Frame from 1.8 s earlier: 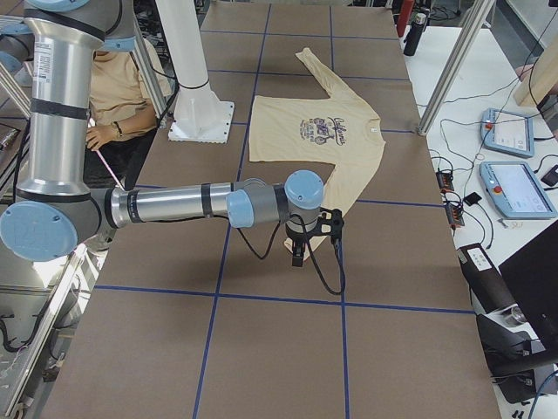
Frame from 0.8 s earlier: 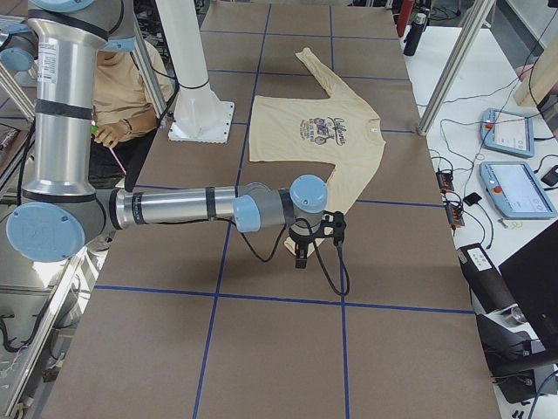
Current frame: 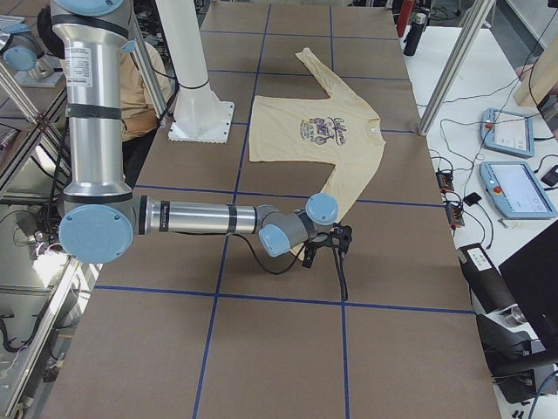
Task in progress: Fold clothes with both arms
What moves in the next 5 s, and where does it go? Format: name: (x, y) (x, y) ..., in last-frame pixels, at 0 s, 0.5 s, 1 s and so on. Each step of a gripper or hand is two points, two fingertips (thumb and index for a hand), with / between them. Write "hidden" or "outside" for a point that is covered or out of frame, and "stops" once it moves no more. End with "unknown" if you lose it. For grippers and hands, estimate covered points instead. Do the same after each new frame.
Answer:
pale yellow long-sleeve shirt: (322, 141) (322, 141) (322, 141) (322, 141) (322, 141) (322, 140) (322, 140) (321, 136) (320, 132) (319, 128) (318, 125)
green-handled reacher tool: hidden hidden hidden hidden hidden (133, 160) (131, 154) (117, 152) stops
robot's right gripper: (313, 237)/(307, 261) (308, 241)/(301, 261) (306, 246)/(300, 263) (306, 247)/(300, 264) (305, 249)/(300, 265) (303, 254)/(301, 262) (308, 243)/(308, 243) (334, 186)/(334, 186) (354, 128)/(354, 128) (349, 92)/(349, 92) (331, 72)/(331, 72)

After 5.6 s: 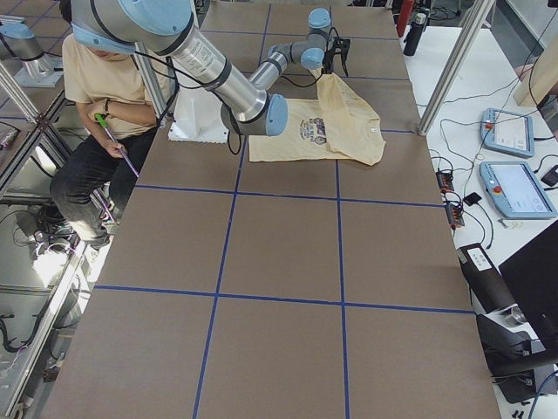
green-handled reacher tool: (120, 149) (119, 149) (110, 170) (100, 194) (97, 204) (106, 188) (112, 180) (114, 176) (113, 175) stops
hand on the left: (124, 148)/(122, 157) (123, 148)/(121, 157) (116, 170)/(113, 179) (107, 194)/(104, 204) (105, 203)/(100, 213) (112, 186)/(108, 195) (117, 178)/(114, 187) (118, 175)/(114, 184) stops
hand on the right: (93, 109)/(91, 119) (90, 109)/(88, 119) (83, 130)/(81, 139) (75, 153)/(74, 161) (74, 159)/(73, 167) (82, 134)/(83, 145) (90, 127)/(92, 137) (91, 125)/(94, 134) (87, 126)/(91, 135) (84, 128)/(87, 137) (81, 130)/(83, 139)
robot's left gripper: outside outside outside outside/(316, 2) (316, 19)/(310, 25) (313, 38)/(308, 43) (312, 45)/(306, 51) (312, 49)/(308, 52) (312, 50)/(309, 53) (310, 51)/(310, 51) (315, 43)/(315, 43)
robot's right gripper: (330, 73)/(330, 73) (335, 71)/(335, 72) (339, 63)/(336, 72) (335, 66)/(331, 79) (329, 95)/(324, 108) (327, 109)/(322, 122) (325, 113)/(319, 127) (323, 114)/(318, 128) (323, 115)/(317, 128) (322, 115)/(317, 129) (322, 122)/(316, 136)

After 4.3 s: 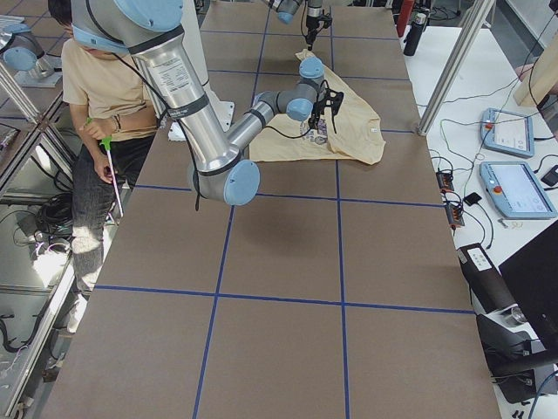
green-handled reacher tool: (112, 175) (112, 171) (113, 172) (113, 172) (113, 173) (113, 172) (106, 176) (89, 185) (80, 190) stops
hand on the left: (112, 173)/(110, 183) (115, 173)/(114, 182) (114, 172)/(113, 181) (112, 172)/(111, 181) (111, 171)/(109, 180) (111, 171)/(109, 180) (107, 172)/(105, 181) (97, 176)/(95, 185) (95, 176)/(92, 186) (101, 174)/(97, 184) (106, 172)/(102, 183)
hand on the right: (85, 127)/(89, 136) (81, 129)/(84, 139) (80, 130)/(82, 140) (79, 132)/(80, 141) (78, 133)/(79, 143) (78, 135)/(78, 144) (80, 131)/(81, 141) (85, 122)/(87, 132) (88, 117)/(90, 127) outside outside
robot's left gripper: (310, 51)/(309, 52) (312, 47)/(312, 47) (331, 42)/(331, 42) (338, 64)/(338, 64) (340, 84)/(340, 84) (346, 96)/(346, 96) (341, 109)/(341, 109) (341, 116)/(341, 116) (339, 119)/(339, 120) (333, 113)/(336, 115) (323, 92)/(323, 94)
robot's right gripper: (322, 115)/(316, 129) (323, 117)/(318, 131) (321, 138)/(317, 153) (324, 167)/(321, 182) (324, 177)/(321, 193) (325, 178)/(321, 194) (325, 178)/(321, 194) (326, 177)/(322, 194) (326, 175)/(322, 192) (325, 169)/(320, 188) (309, 150)/(300, 168)

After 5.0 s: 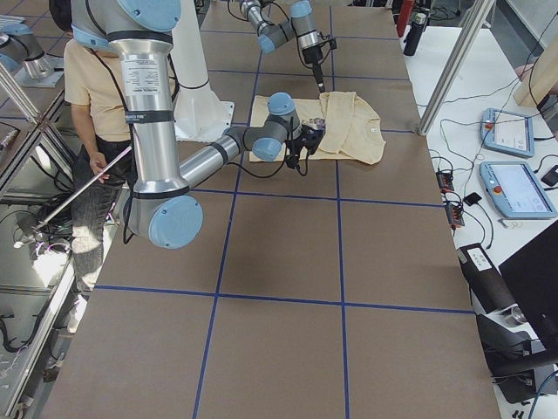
hand on the left: (106, 172)/(102, 182) (104, 170)/(100, 180) (102, 168)/(99, 177) (104, 170)/(99, 179) (104, 171)/(99, 180) (103, 170)/(97, 179) (102, 170)/(96, 178) (101, 168)/(95, 177) (100, 166)/(94, 175) stops
hand on the right: outside outside (139, 125)/(140, 133) (136, 119)/(135, 129) (133, 116)/(132, 126) (131, 114)/(130, 124) (130, 112)/(129, 123) (127, 110)/(127, 121) (125, 108)/(124, 118) stops
robot's left gripper: (323, 91)/(323, 93) (324, 79)/(323, 81) (324, 78)/(322, 81) (323, 78)/(322, 81) (323, 78)/(322, 81) (323, 78)/(322, 81) (322, 78)/(322, 81) (299, 79)/(302, 82) (273, 84)/(277, 88) (258, 93)/(262, 98) (257, 96)/(260, 100)
robot's right gripper: (308, 150)/(298, 168) (282, 148)/(271, 163) (265, 151)/(254, 164) (259, 152)/(249, 164) (257, 153)/(247, 164) (251, 158)/(251, 158) (249, 153)/(249, 153) (246, 150)/(245, 150) stops

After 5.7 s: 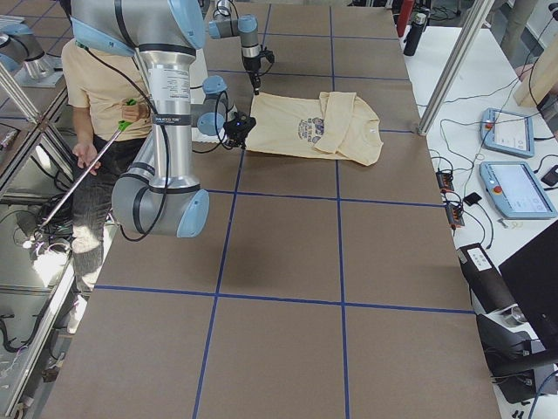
pale yellow long-sleeve shirt: (314, 127) (308, 123) (312, 123) (323, 125) (331, 127) (335, 127) stops
green-handled reacher tool: (81, 179) (84, 179) (85, 178) (85, 177) (85, 177) (85, 180) (85, 181) (85, 180) (87, 178) (89, 175) (92, 172)
hand on the right: (124, 106)/(123, 116) (127, 108)/(126, 119) (128, 108)/(127, 119) (128, 107)/(127, 117) (126, 107)/(125, 117) (123, 109)/(123, 120) (122, 111)/(122, 121) (124, 109)/(123, 119) (128, 105)/(128, 116) (133, 101)/(132, 113) (137, 99)/(136, 110)
robot's left gripper: (257, 95)/(257, 96) (251, 87)/(251, 88) (262, 74)/(262, 74) (299, 71)/(300, 71) (319, 71)/(319, 72) (336, 76)/(336, 76) (349, 81)/(349, 81) (353, 86)/(354, 86) (355, 88)/(356, 88) (356, 89)/(357, 89) (352, 80)/(359, 84)
robot's right gripper: (244, 148)/(244, 148) (237, 136)/(237, 137) (247, 129)/(247, 130) (288, 128)/(288, 129) (322, 135)/(322, 135) (349, 141)/(348, 141) (360, 151)/(360, 151) (359, 157)/(359, 158) (358, 158)/(358, 159) (362, 152)/(358, 156) (366, 134)/(357, 146)

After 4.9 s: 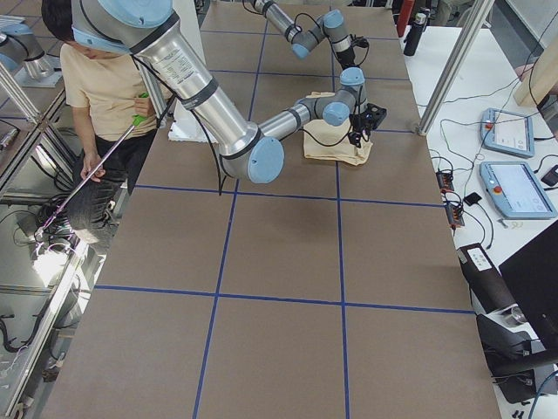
pale yellow long-sleeve shirt: (337, 128) (337, 128) (337, 128) (337, 128) (337, 128) (337, 128) (337, 128) (337, 128) (324, 130) (307, 133) (290, 136)
green-handled reacher tool: (91, 174) (95, 165) (97, 162) (97, 159) (96, 155) (91, 151) (87, 146) (90, 152) stops
hand on the left: (100, 171)/(93, 181) (100, 168)/(94, 177) (100, 165)/(93, 173) (99, 163)/(93, 171) (99, 161)/(93, 170) (95, 159)/(88, 169) stops
robot's left gripper: (354, 84)/(359, 87) (346, 70)/(353, 72) (343, 62)/(349, 61) (342, 57)/(348, 56) (343, 56)/(349, 55) (343, 56)/(349, 55) (343, 56)/(349, 55) (343, 56)/(349, 55) (343, 57)/(349, 57) (340, 54)/(345, 52) (330, 57)/(336, 57)
robot's right gripper: (367, 137)/(359, 149) (353, 132)/(343, 146) (335, 132)/(321, 148) (321, 141)/(304, 154) (310, 145)/(296, 156) (310, 146)/(299, 155) (313, 147)/(301, 157) (314, 149)/(304, 157) (309, 150)/(309, 151) (285, 135)/(284, 136) (233, 133)/(232, 134)

